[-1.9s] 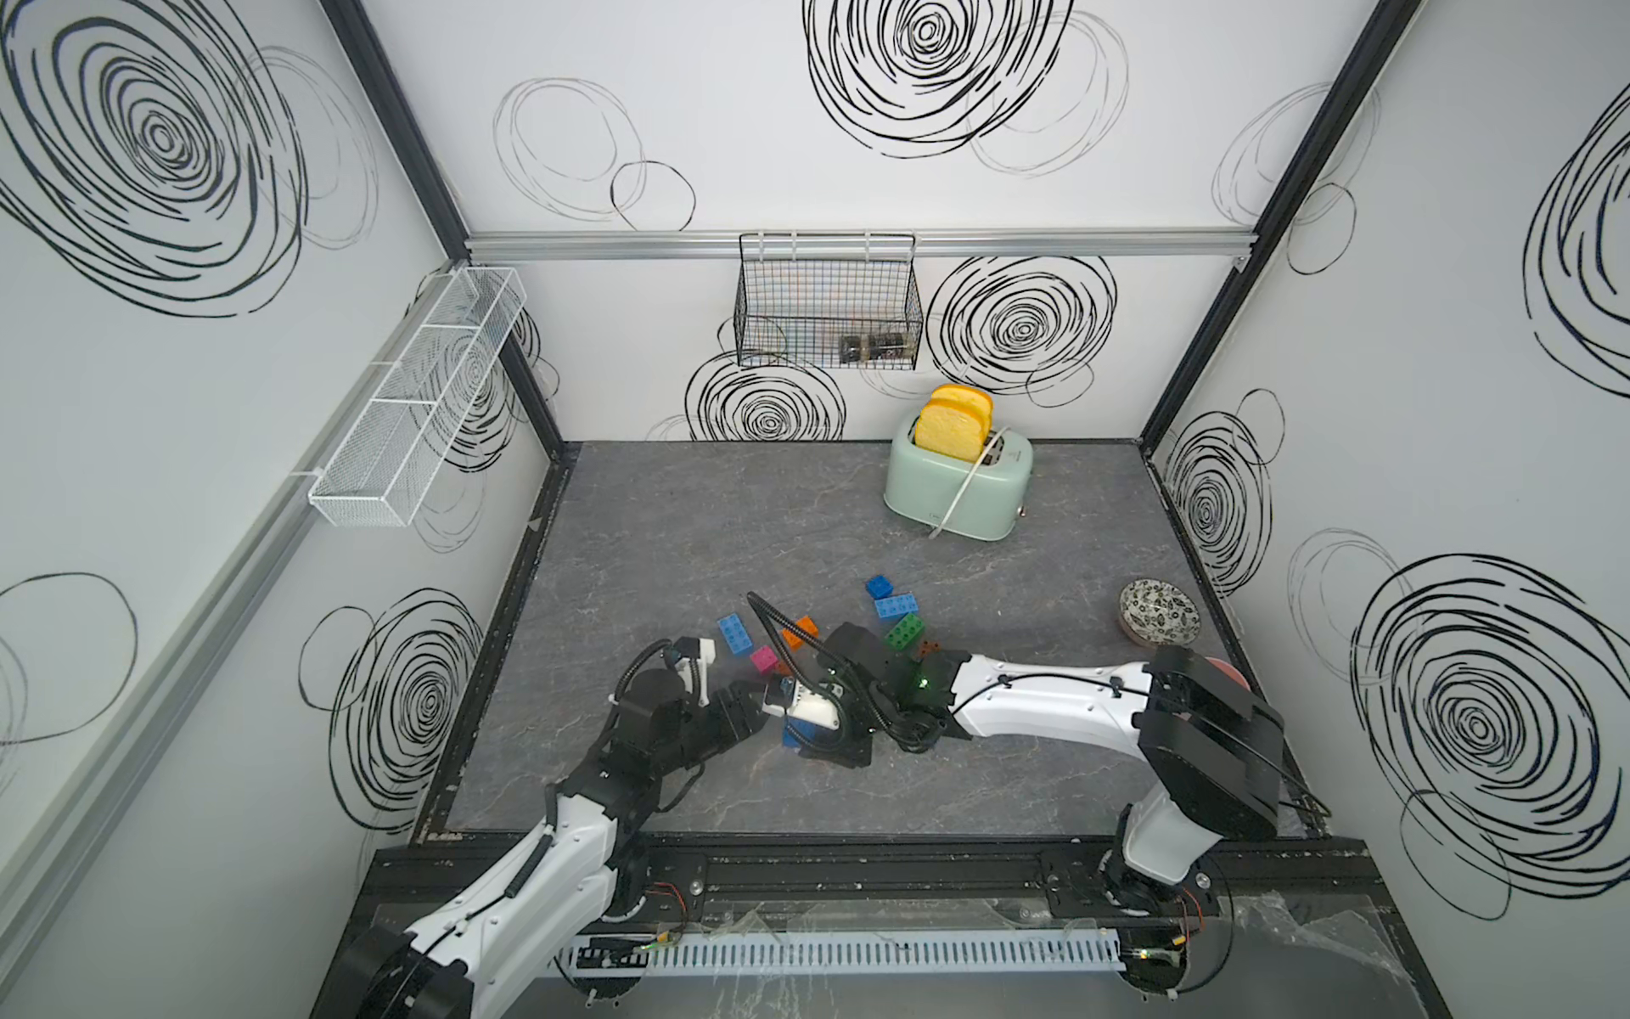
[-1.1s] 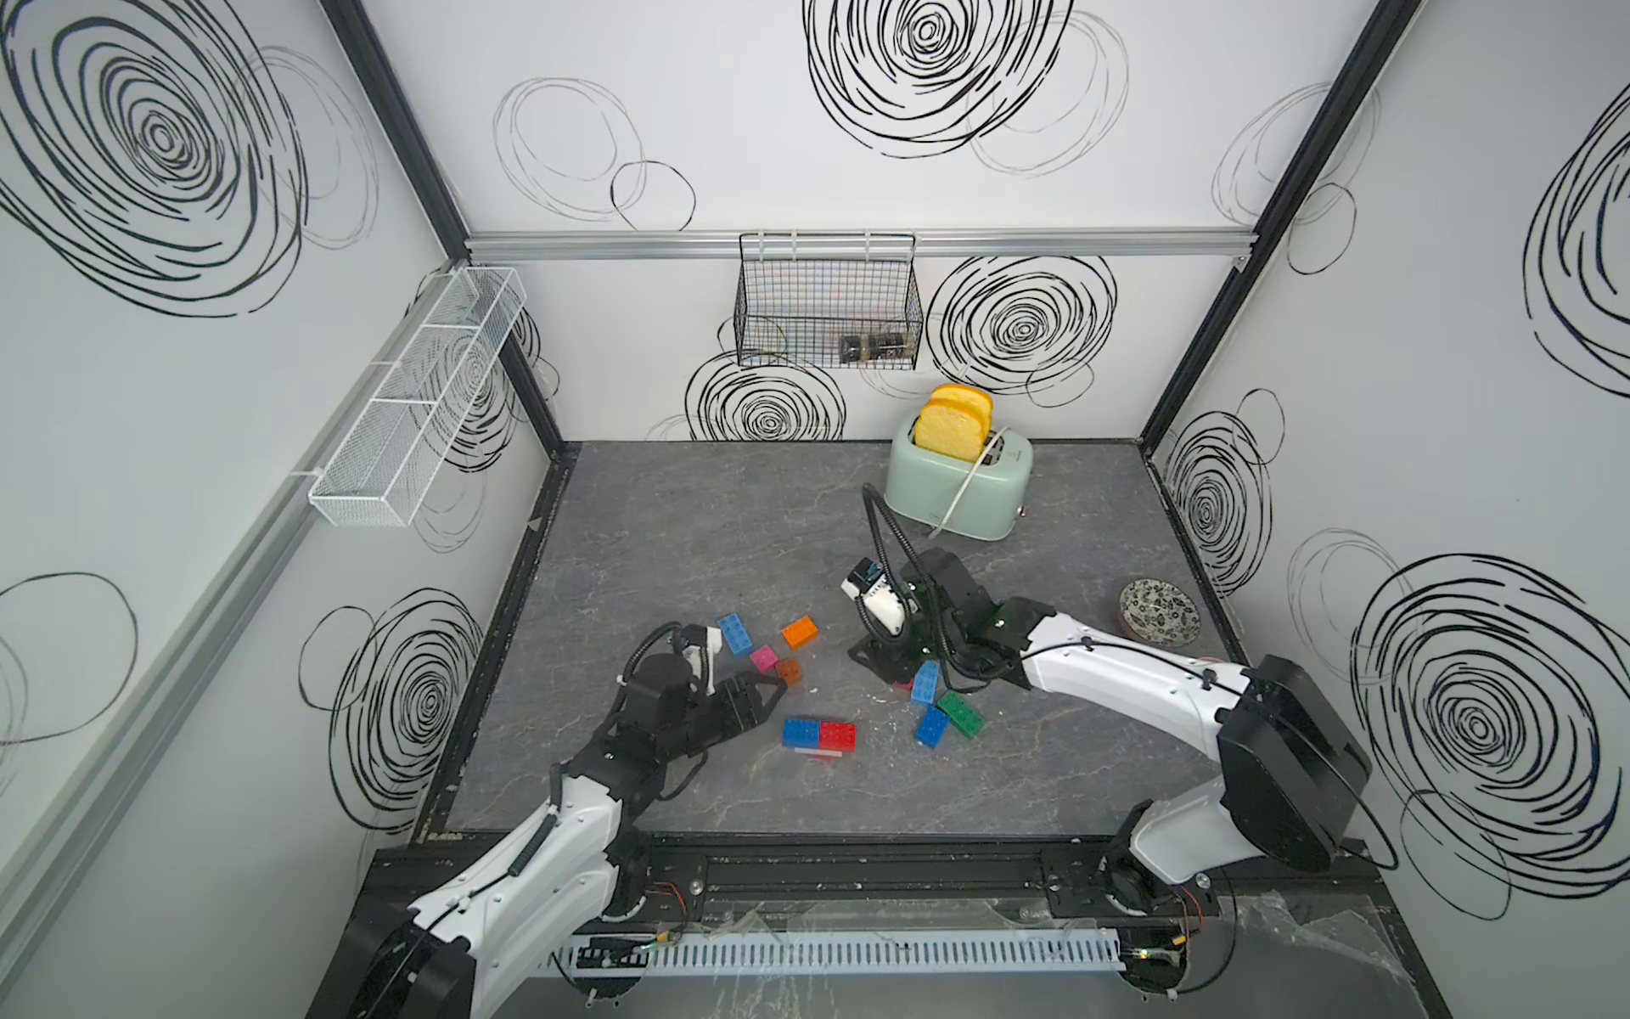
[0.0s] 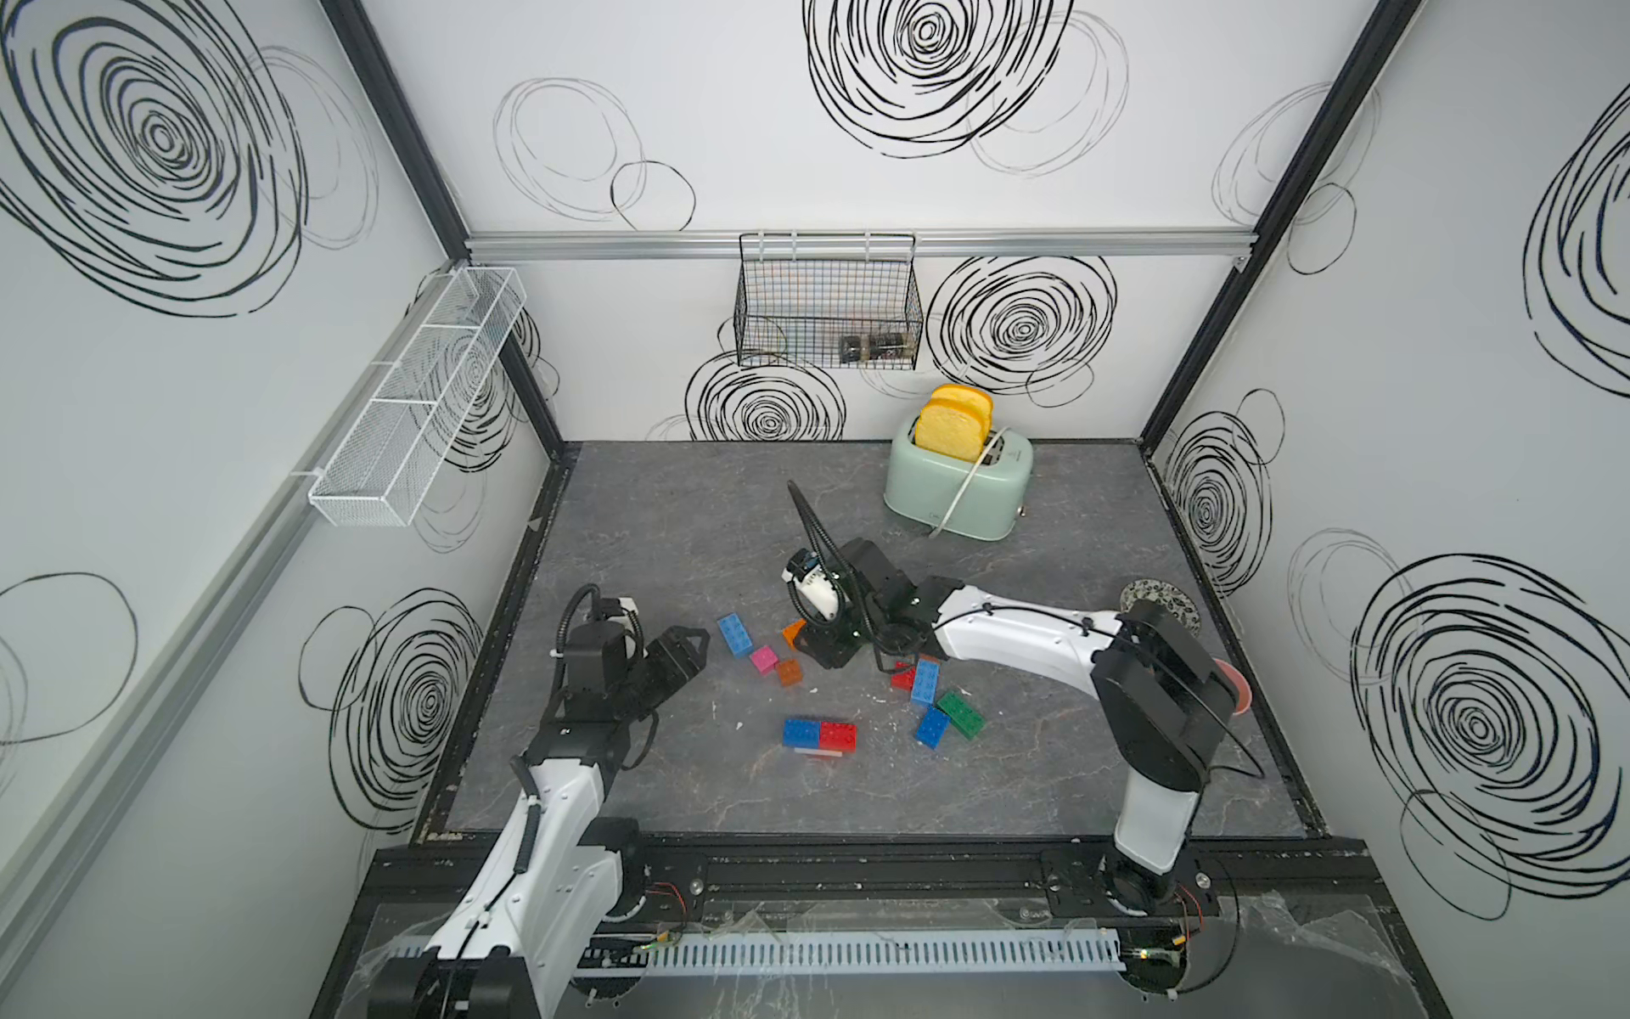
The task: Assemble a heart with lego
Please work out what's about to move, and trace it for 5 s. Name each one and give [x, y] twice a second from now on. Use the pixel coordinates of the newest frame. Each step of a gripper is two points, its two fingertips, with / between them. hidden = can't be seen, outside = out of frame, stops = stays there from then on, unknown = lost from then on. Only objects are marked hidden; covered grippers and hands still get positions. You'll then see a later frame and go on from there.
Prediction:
light blue lego brick: [736, 634] [736, 634] hidden hidden hidden [814, 620] [843, 657] [843, 675] hidden hidden hidden
left gripper: [698, 629]/[705, 650] [670, 624]/[677, 645] [675, 624]/[680, 645] [676, 624]/[683, 644] [688, 623]/[695, 643] [737, 631]/[744, 651] [768, 650]/[776, 667] [765, 650]/[772, 668] [766, 652]/[774, 670] [767, 652]/[774, 670] [772, 665]/[780, 684]
right gripper: [797, 647]/[818, 632] [746, 650]/[762, 629] [721, 647]/[744, 629] [723, 653]/[743, 635] [744, 649]/[764, 631] [813, 633]/[830, 618] [843, 674]/[858, 655] stops

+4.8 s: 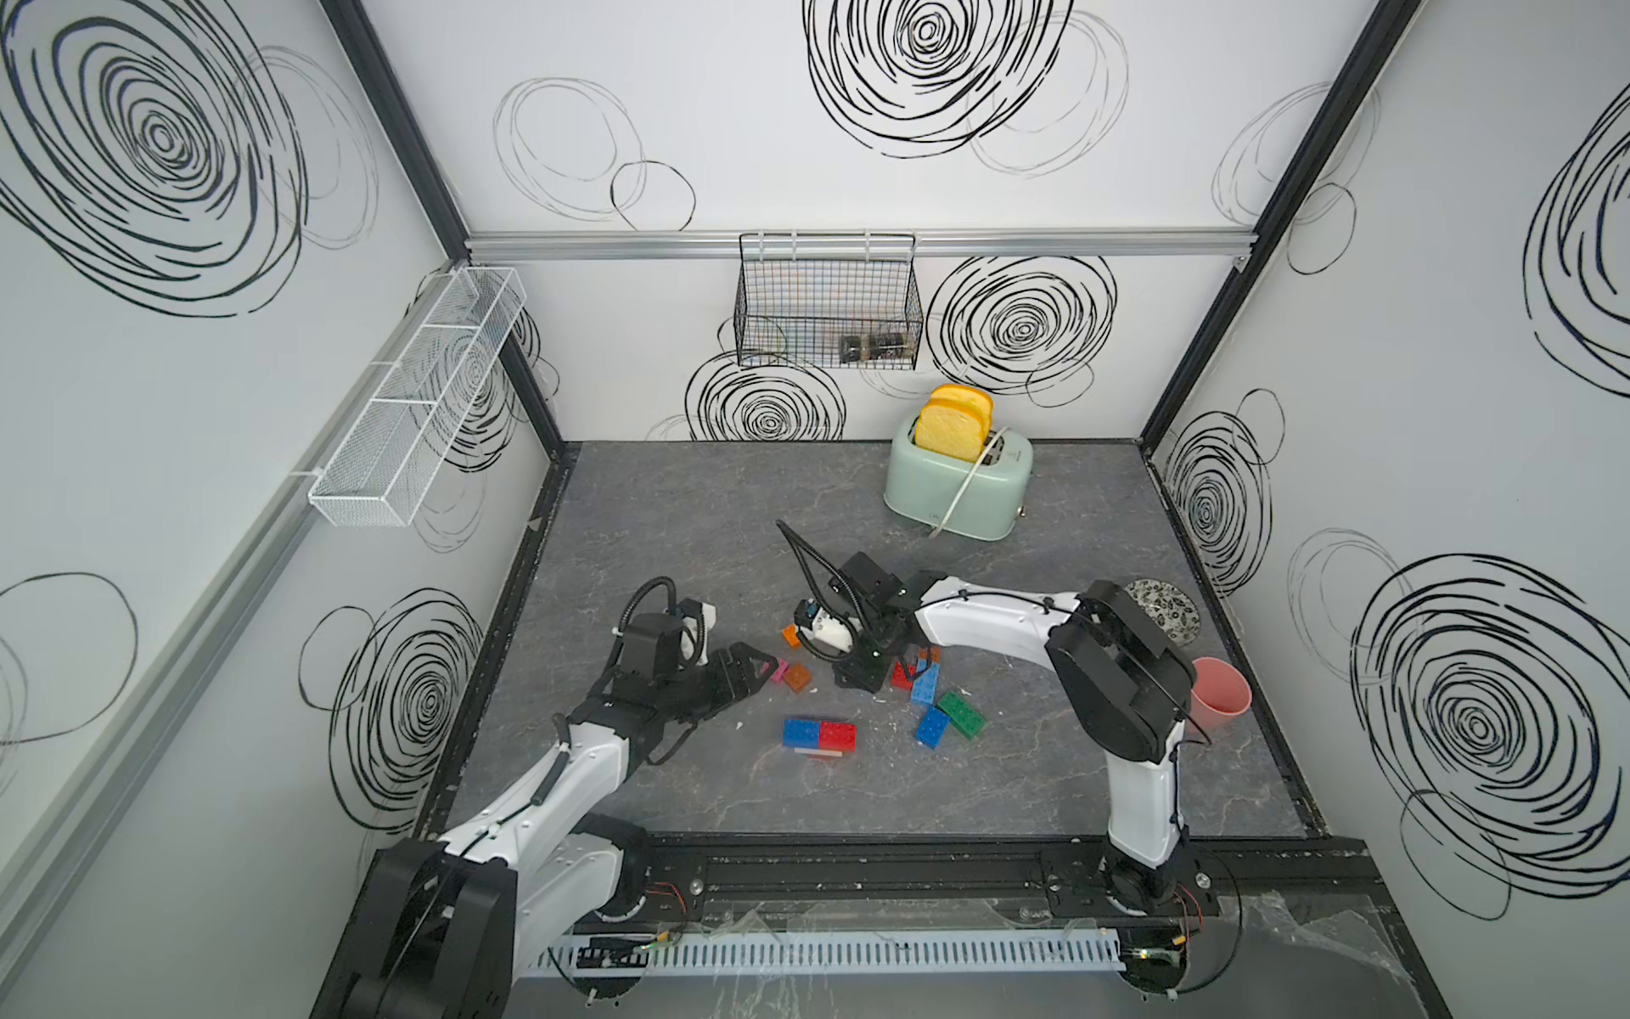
light blue lego brick: hidden [856, 662] [838, 695] [833, 711] [826, 717] stops
left gripper: [767, 652]/[774, 670] [778, 679]/[787, 699] [797, 718]/[802, 741] stops
right gripper: [835, 683]/[851, 665] [843, 677]/[858, 658] [835, 711]/[846, 685] [830, 726]/[840, 701] [826, 732]/[836, 707] [823, 740]/[833, 712] stops

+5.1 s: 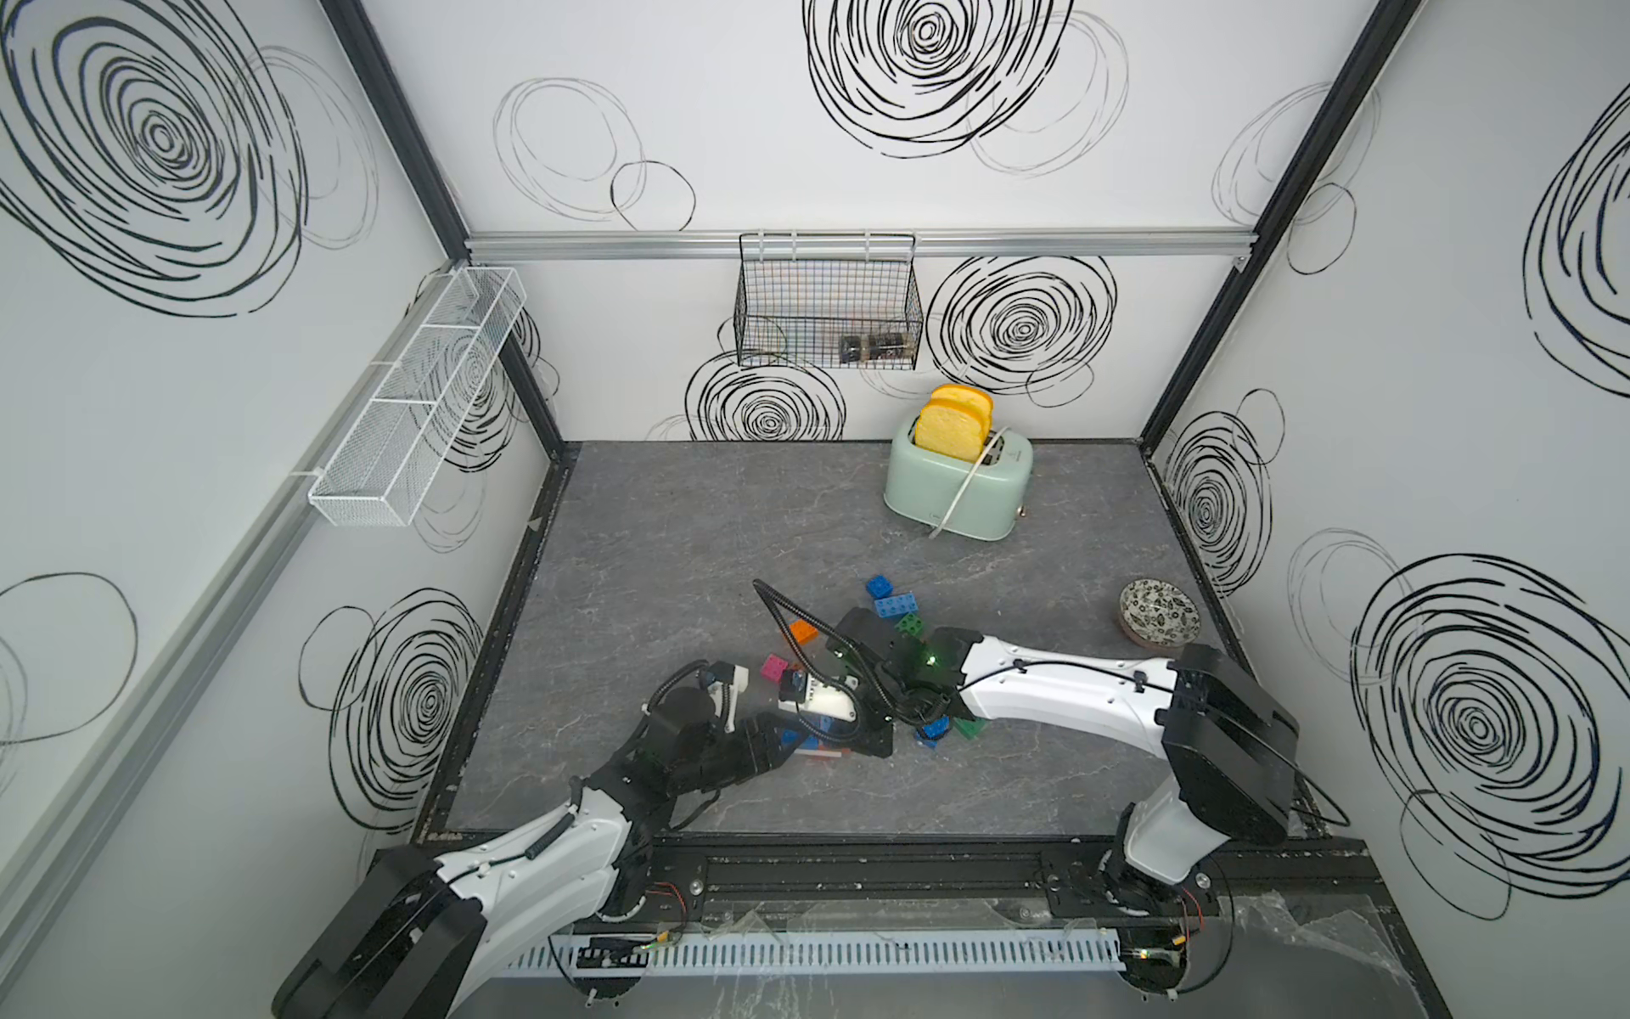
left gripper: [797, 721]/[802, 744] [795, 721]/[800, 744] [788, 718]/[795, 742] [777, 711]/[787, 736] [767, 702]/[779, 730] [762, 694]/[775, 717] [762, 685]/[777, 703] [762, 679]/[777, 698] stops
right gripper: [830, 744]/[840, 716] [825, 746]/[835, 718] [824, 746]/[834, 718] [820, 744]/[830, 716] [820, 741]/[830, 713] [820, 728]/[830, 701] [831, 702]/[842, 677] [857, 673]/[871, 651] [883, 643]/[900, 625] [895, 628]/[912, 610] [885, 630]/[901, 611]

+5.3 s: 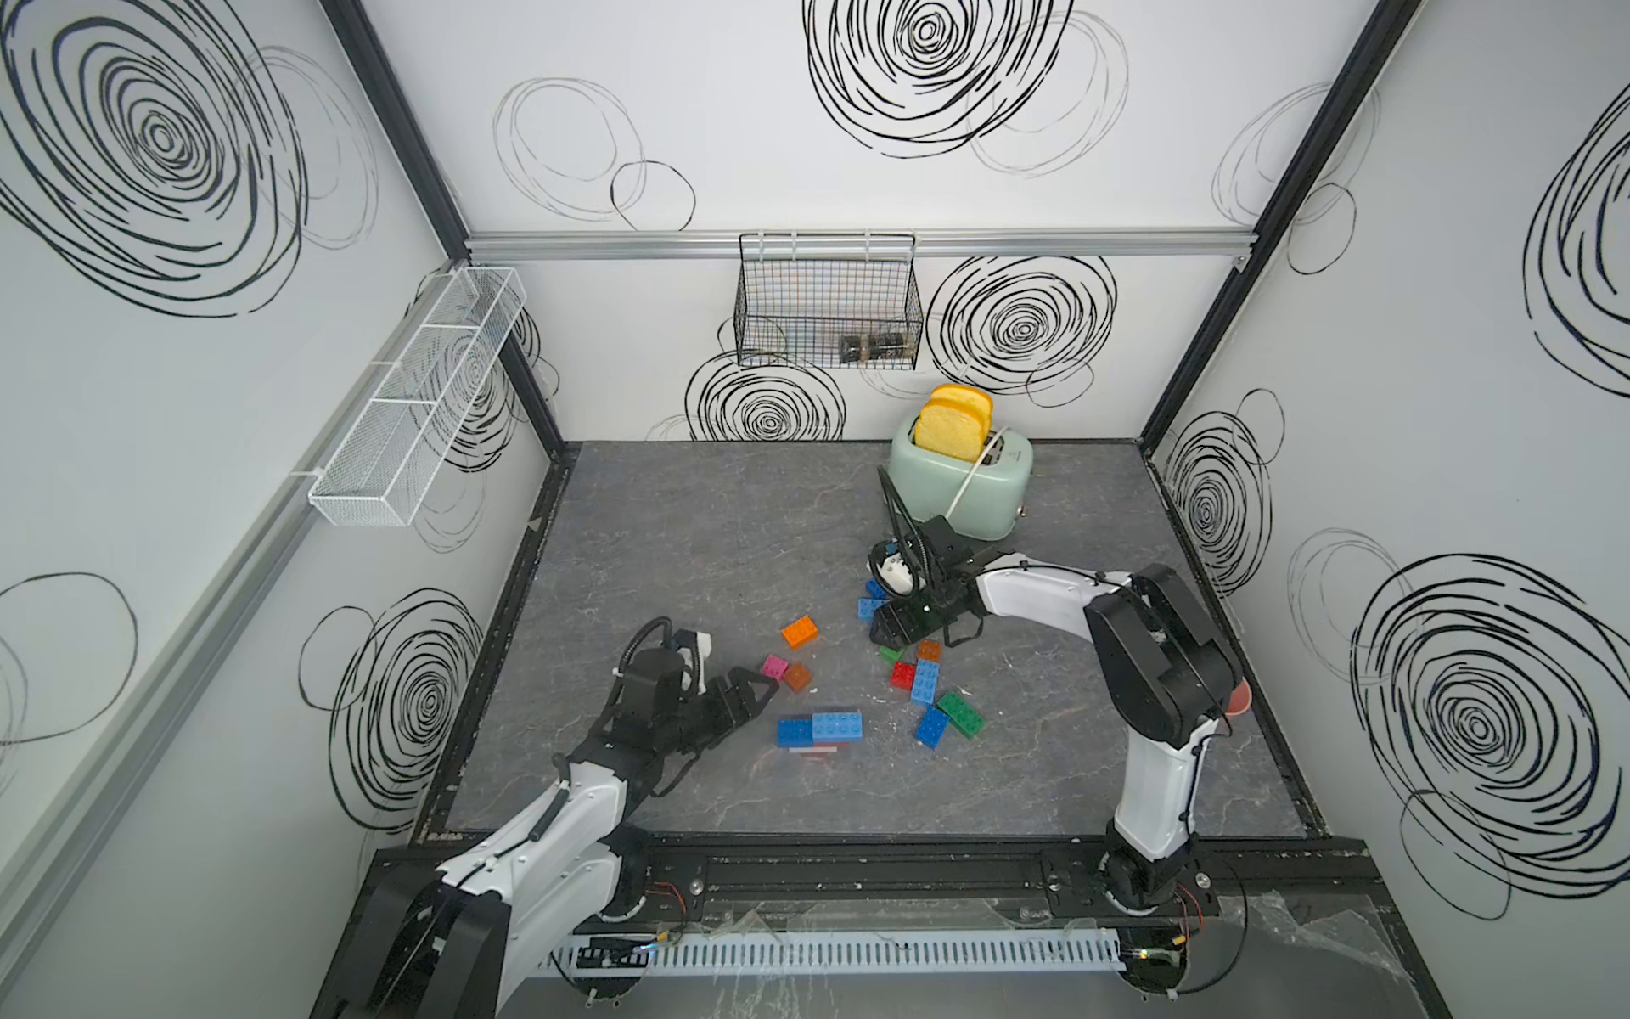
light blue lego brick: [879, 611] [879, 611] [876, 612] [865, 615] [853, 616] hidden hidden hidden [791, 656] [785, 708] [787, 717]
left gripper: [762, 670]/[777, 690] [762, 671]/[776, 691] [762, 673]/[774, 693] [762, 673]/[774, 693] [762, 673]/[774, 693] [761, 672]/[774, 692] [759, 670]/[772, 690] [750, 667]/[763, 684] [728, 657]/[744, 673] stops
right gripper: [871, 637]/[889, 616] [874, 633]/[891, 612] [874, 623]/[890, 602] [856, 633]/[871, 610] [842, 633]/[857, 611] [835, 631]/[851, 610] [835, 627]/[851, 607] [822, 632]/[836, 611] [792, 668]/[804, 646] [787, 723]/[797, 698] [787, 729]/[797, 704]

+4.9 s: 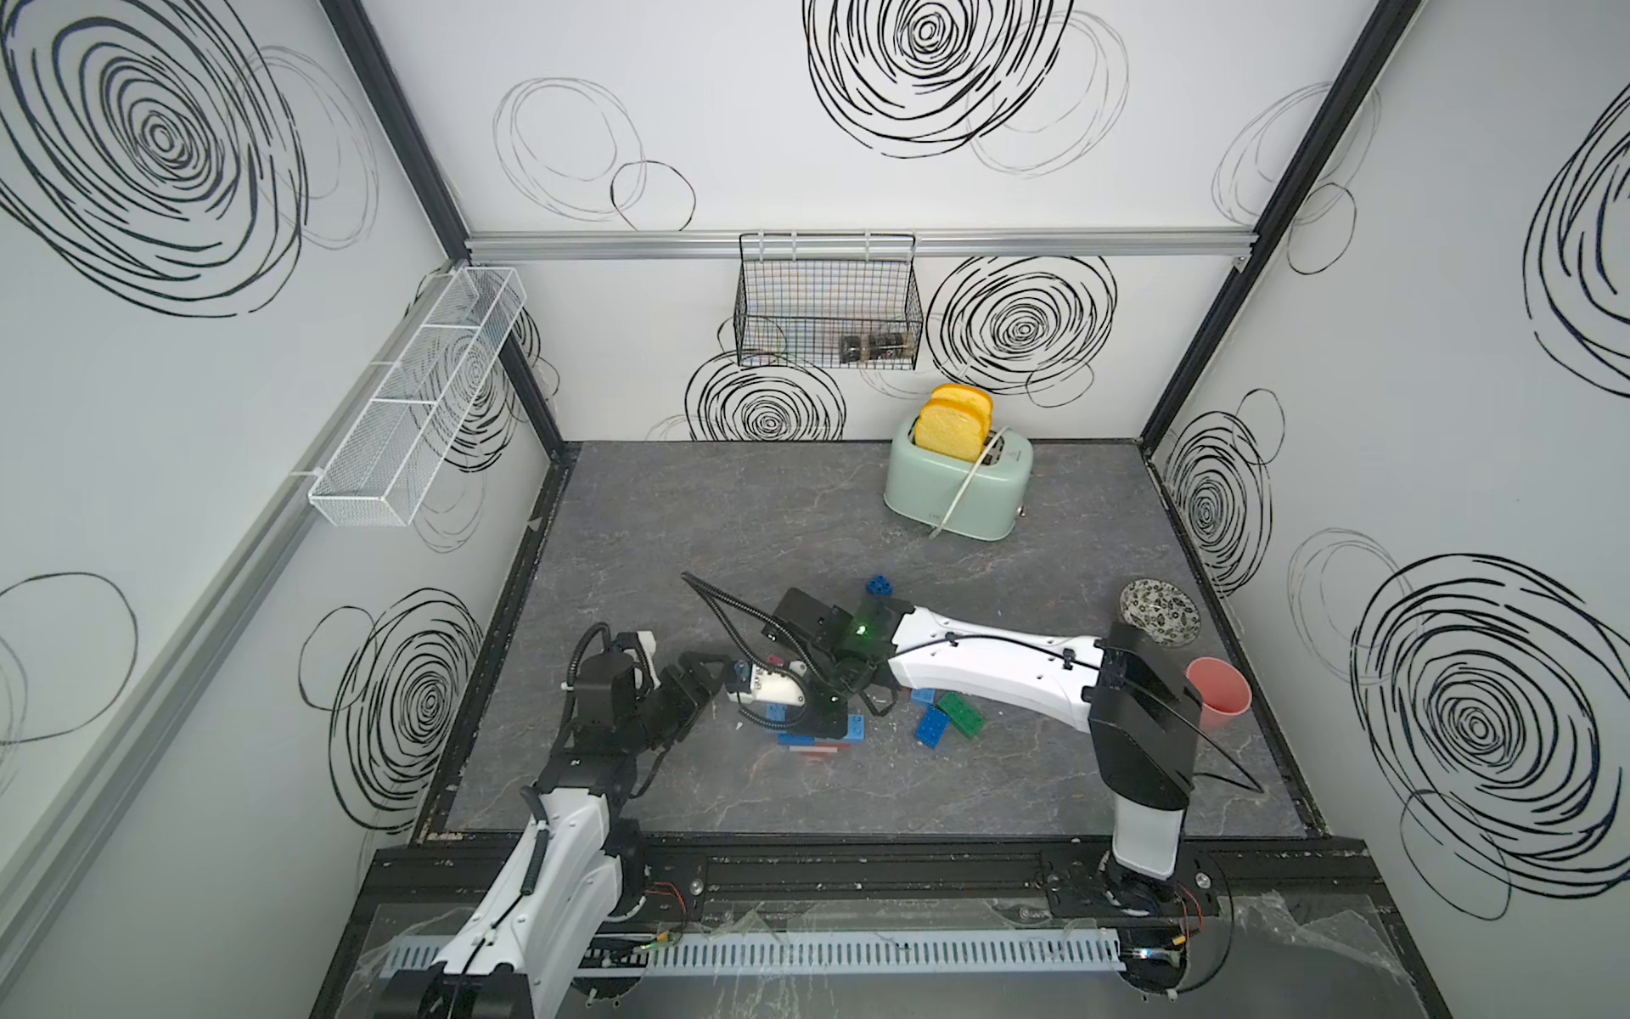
left gripper: [716, 655]/[731, 673] [718, 657]/[733, 675] [719, 657]/[735, 675] [720, 657]/[736, 675] [721, 657]/[736, 674] [721, 655]/[736, 673] [733, 657]/[748, 675] [756, 662]/[772, 680] [774, 678]/[787, 698] stops
right gripper: [787, 729]/[797, 703] [785, 734]/[795, 708] [786, 736]/[796, 709] [787, 738]/[797, 710] [789, 734]/[799, 707] [793, 727]/[803, 701] [799, 704]/[811, 679] [807, 667]/[823, 645] [874, 604]/[894, 586] [868, 594]/[889, 576] [861, 594]/[881, 578]

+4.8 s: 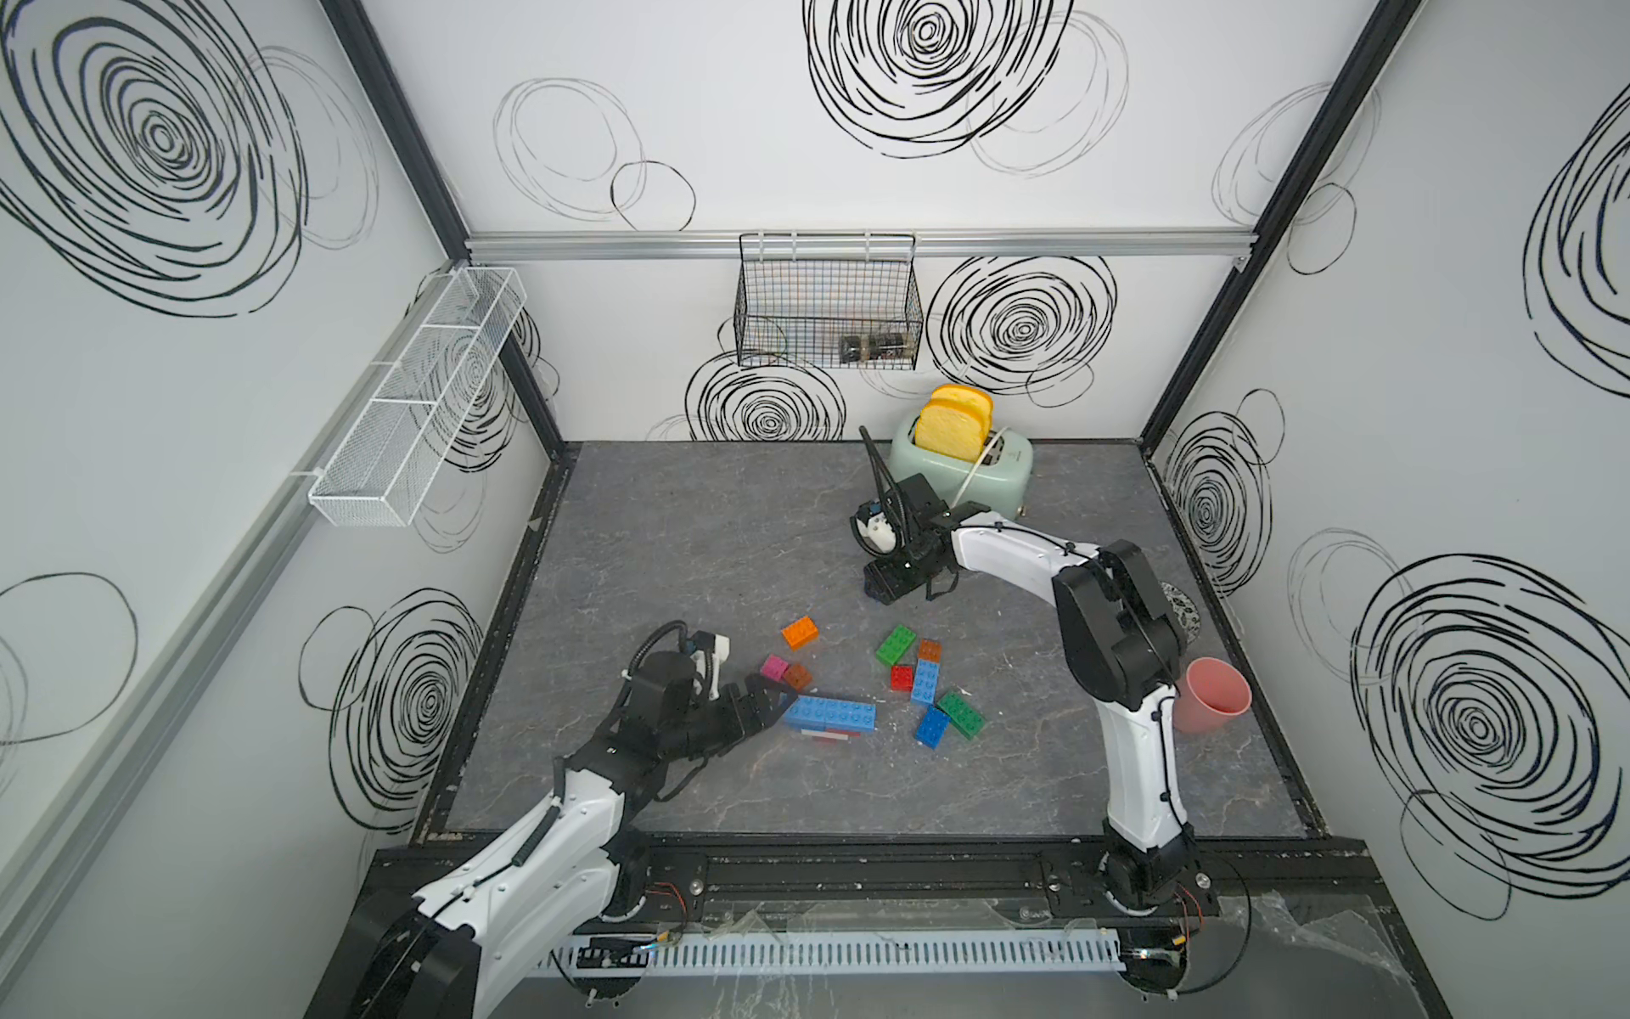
left gripper: [782, 683]/[792, 703] [782, 683]/[792, 703] [782, 683]/[792, 703] [784, 684]/[793, 705] [797, 694]/[802, 718] stops
right gripper: [866, 591]/[886, 576] [856, 596]/[875, 581] [848, 601]/[866, 586] [848, 602]/[866, 587] [848, 609]/[866, 593] [839, 639]/[854, 621] [836, 690]/[848, 669] [833, 707]/[846, 687] [833, 718]/[846, 695] stops

